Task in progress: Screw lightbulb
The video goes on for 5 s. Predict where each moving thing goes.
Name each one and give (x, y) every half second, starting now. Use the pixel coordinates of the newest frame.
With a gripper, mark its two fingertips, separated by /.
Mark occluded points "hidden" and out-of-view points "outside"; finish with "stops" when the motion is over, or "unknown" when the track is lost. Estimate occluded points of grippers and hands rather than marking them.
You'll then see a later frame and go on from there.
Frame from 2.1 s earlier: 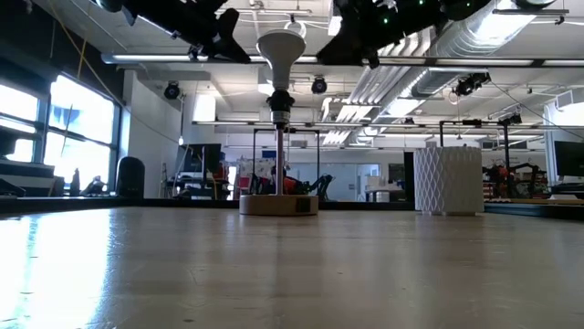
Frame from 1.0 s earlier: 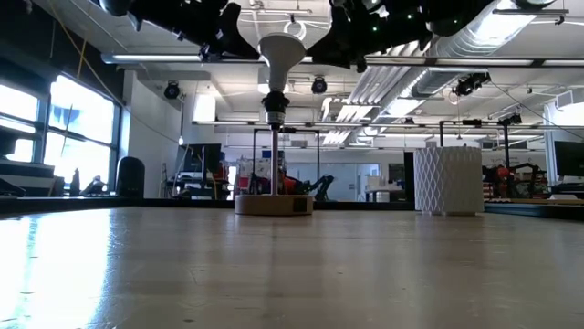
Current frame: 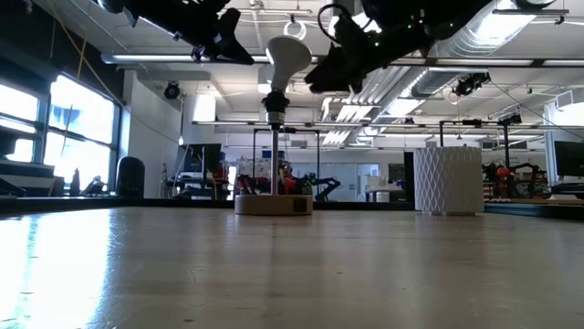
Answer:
white light bulb: (287, 64) (284, 62) (282, 61) (282, 61) (272, 64) (267, 66) (271, 65) (273, 64) (276, 63) stops
robot's left gripper: (254, 62)/(254, 62) (250, 77)/(250, 77) (251, 85)/(251, 85) (253, 86)/(253, 86) (258, 96)/(262, 93) (263, 94)/(270, 91) (264, 83)/(271, 80) (269, 84)/(275, 81) (274, 77)/(280, 73) (263, 114)/(267, 113) (282, 126)/(289, 124)
robot's right gripper: (306, 82)/(311, 90) (274, 77)/(282, 89) (273, 68)/(277, 75) (273, 70)/(276, 76) (265, 75)/(268, 81) (261, 82)/(264, 87) (266, 82)/(270, 88) (267, 81)/(270, 88) (274, 76)/(274, 83) stops

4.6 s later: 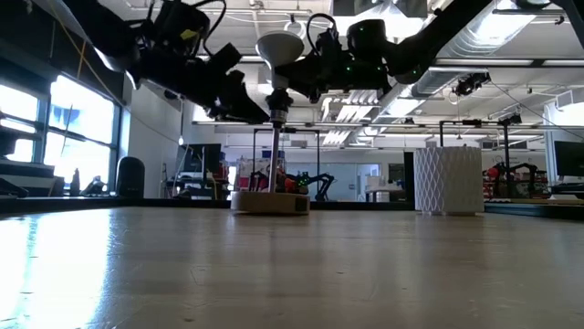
white light bulb: (279, 61) (279, 61) (277, 60) (278, 57) (283, 53) (286, 50) (308, 26) (300, 22) (301, 25) (308, 12) (300, 5)
lamp stand with round wooden base: (273, 153) (276, 153) (280, 152) (285, 150) (287, 149) (288, 149) (293, 146) (297, 143) (298, 141) (297, 136) (294, 134)
robot's left gripper: (264, 121)/(269, 120) (284, 121)/(291, 119) (287, 116)/(293, 113) (293, 113)/(298, 110) (294, 114)/(299, 111) (295, 114)/(300, 111) (300, 108)/(304, 105) (304, 104)/(308, 99) (309, 99)/(310, 94) (309, 87)/(305, 80) (308, 80)/(300, 70)
robot's right gripper: (276, 76)/(276, 83) (276, 76)/(275, 83) (275, 75)/(275, 82) (273, 74)/(271, 84) (270, 66)/(267, 77) (274, 55)/(271, 63) (289, 29)/(286, 38) (282, 28)/(277, 38) (286, 33)/(278, 43) (287, 33)/(276, 42) (286, 24)/(274, 35)

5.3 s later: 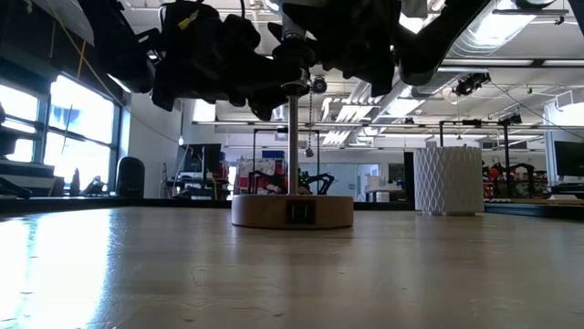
white light bulb: (296, 1) (289, 2) (283, 3) (284, 1) (290, 0) (297, 0) (293, 0) (293, 0) (293, 0) (294, 4) (293, 18)
lamp stand with round wooden base: (293, 133) (287, 134) (281, 134) (280, 133) (276, 130) (271, 126) (274, 123) (276, 123) (285, 126) (293, 133) (291, 141)
robot's left gripper: (308, 89)/(300, 76) (286, 109)/(280, 98) (292, 116)/(296, 110) (299, 111)/(299, 110) (296, 104)/(294, 102) (300, 93)/(298, 91) (300, 93)/(296, 90) (301, 99)/(298, 96) (307, 113)/(304, 111) (314, 130)/(313, 129) (309, 138)/(309, 138)
robot's right gripper: (280, 22)/(269, 36) (270, 15)/(263, 29) (263, 19)/(258, 33) (261, 26)/(257, 39) (272, 18)/(263, 29) (279, 3)/(264, 15) outside/(266, 12) (290, 1)/(269, 17) (301, 9)/(283, 25) (320, 43)/(310, 56) (332, 55)/(326, 66)

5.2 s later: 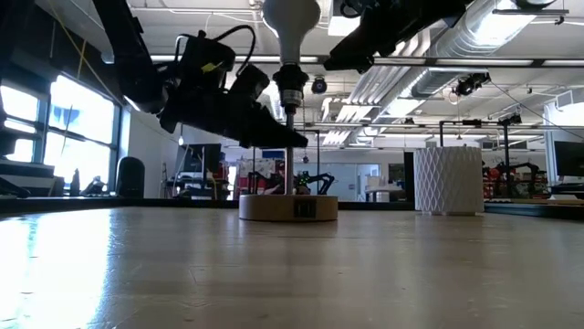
robot's left gripper: (305, 146)/(305, 145) (282, 148)/(279, 146) (242, 109)/(241, 110) (242, 60)/(242, 60) (262, 23)/(262, 23) (267, 15)/(267, 15) (266, 9)/(266, 9) (260, 34)/(260, 34) (266, 19)/(266, 19) (260, 30)/(260, 30) (265, 25)/(265, 25)
robot's right gripper: (333, 57)/(327, 68) (338, 88)/(334, 95) (342, 75)/(340, 79) (351, 20)/(351, 20) outside (317, 17)/(317, 17) (318, 30)/(318, 30) (337, 2)/(337, 2) (325, 21)/(325, 21) (333, 15)/(333, 15) (321, 15)/(321, 15)

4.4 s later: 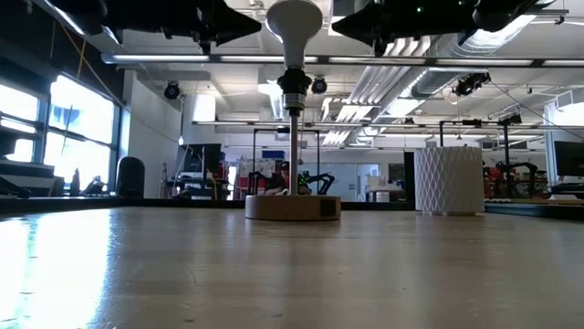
robot's left gripper: (262, 27)/(262, 27) (264, 24)/(264, 24) (267, 6)/(267, 6) (262, 27)/(262, 27) (267, 24)/(267, 24) (269, 16)/(269, 16) (268, 9)/(268, 9) (250, 34)/(250, 34) (256, 23)/(256, 23) (257, 20)/(257, 20) (257, 16)/(257, 16)
robot's right gripper: (332, 28)/(332, 28) (323, 7)/(323, 7) (322, 32)/(322, 32) (325, 16)/(325, 16) (320, 16)/(320, 16) (322, 32)/(322, 32) (324, 36)/(324, 36) (313, 18)/(313, 18) (300, 17)/(300, 17) (311, 17)/(311, 17) (313, 16)/(313, 16)

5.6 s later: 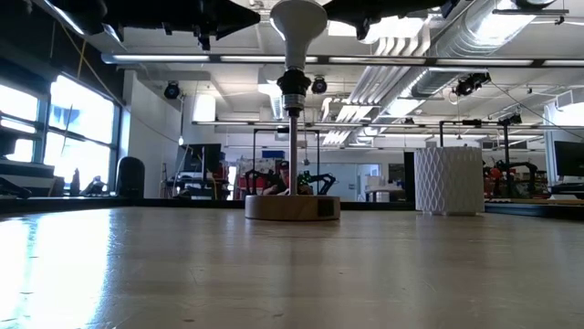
robot's left gripper: (261, 19)/(261, 19) (262, 2)/(262, 2) outside (263, 23)/(263, 23) (272, 9)/(272, 9) (265, 37)/(265, 37) (268, 8)/(268, 8) (260, 35)/(260, 35) (268, 7)/(268, 7) (261, 45)/(261, 45) (275, 4)/(275, 4)
robot's right gripper: (319, 15)/(319, 15) (319, 34)/(319, 34) (318, 34)/(318, 34) (340, 15)/(340, 15) (320, 35)/(320, 35) (340, 2)/(340, 2) (320, 30)/(320, 30) outside (320, 41)/(320, 41) (330, 14)/(330, 14) (329, 29)/(329, 29)

